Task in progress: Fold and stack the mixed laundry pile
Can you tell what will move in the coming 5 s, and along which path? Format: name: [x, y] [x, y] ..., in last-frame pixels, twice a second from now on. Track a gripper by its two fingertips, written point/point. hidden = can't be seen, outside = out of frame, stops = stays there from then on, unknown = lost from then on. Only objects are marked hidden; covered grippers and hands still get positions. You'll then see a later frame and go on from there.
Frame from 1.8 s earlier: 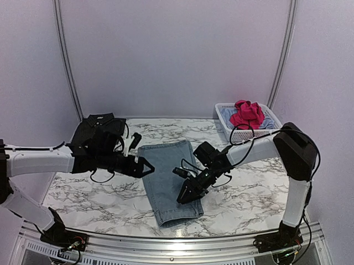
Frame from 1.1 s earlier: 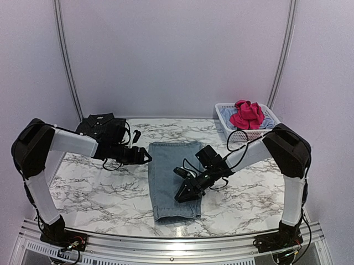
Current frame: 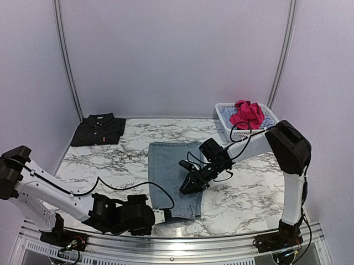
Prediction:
blue denim jeans: [175, 181] [175, 181] [174, 182] [172, 188] [172, 201] [172, 199] [172, 196] stops
robot's left gripper: [147, 200]/[150, 224] [173, 204]/[175, 221] [175, 208]/[175, 208] [170, 209]/[170, 210] [166, 201]/[166, 201] [167, 189]/[168, 190] [171, 171]/[172, 173] [166, 162]/[168, 168] [144, 140]/[160, 149] [147, 165]/[163, 165] [149, 174]/[164, 173]
robot's right gripper: [181, 191]/[184, 193] [181, 193]/[184, 194] [180, 191]/[183, 192] [168, 200]/[170, 200] [168, 211]/[171, 211] [171, 167]/[175, 168] [173, 175]/[176, 176] [182, 152]/[187, 154] [196, 157]/[201, 160] [191, 185]/[198, 187] [187, 185]/[192, 187]

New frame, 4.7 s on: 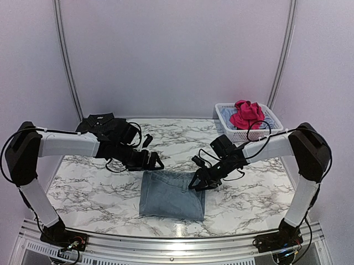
blue denim jeans: [173, 195] [173, 193] [173, 191] [172, 189] [171, 187] [171, 187] [170, 185] [169, 183] stops
robot's left gripper: [147, 168]/[163, 167] [152, 178]/[162, 177] [153, 178]/[158, 177] [150, 173]/[160, 171] [130, 124]/[144, 122] [157, 191]/[170, 188] [144, 182]/[155, 174] [150, 172]/[162, 168] [151, 187]/[162, 180] [114, 164]/[125, 151] [105, 172]/[117, 158]
robot's right gripper: [189, 188]/[196, 189] [188, 183]/[188, 183] [186, 174]/[186, 174] [187, 175]/[189, 175] [185, 141]/[190, 142] [174, 186]/[179, 190] [182, 182]/[187, 185] [174, 174]/[179, 176] [180, 189]/[185, 192] [162, 174]/[167, 171] [141, 199]/[144, 193]

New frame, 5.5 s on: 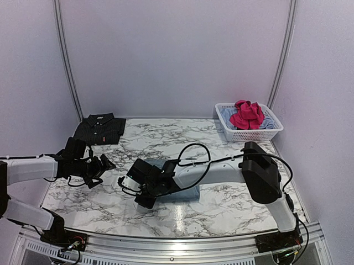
blue denim jeans: [169, 181] [170, 180] [170, 179] [169, 179] [168, 179] [161, 169] [145, 142] [133, 123] [125, 115] [115, 112] [102, 122]
robot's left gripper: [102, 180]/[115, 166] [108, 182]/[120, 168] [127, 182]/[138, 166] [141, 183]/[151, 168] [149, 179]/[153, 171] [150, 166]/[152, 165] [134, 129]/[136, 129] [126, 110]/[127, 111] [119, 105]/[120, 105] [108, 98]/[109, 98] [86, 120]/[87, 120]
robot's right gripper: [142, 198]/[142, 198] [144, 191]/[144, 191] [143, 187]/[144, 187] [142, 185]/[142, 185] [139, 184]/[139, 184] [143, 175]/[149, 166] [165, 170]/[178, 156] [169, 171]/[182, 157] [168, 174]/[181, 161] [165, 174]/[178, 160] [164, 173]/[177, 159]

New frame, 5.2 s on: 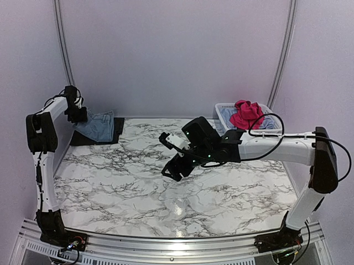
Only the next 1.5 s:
robot's left gripper: [80, 121]/[86, 120] [67, 110]/[83, 107] [84, 86]/[103, 82] [109, 155]/[129, 155]
robot's right gripper: [163, 173]/[176, 159] [176, 154]/[191, 143] [221, 104]/[241, 103] [230, 172]/[249, 172]

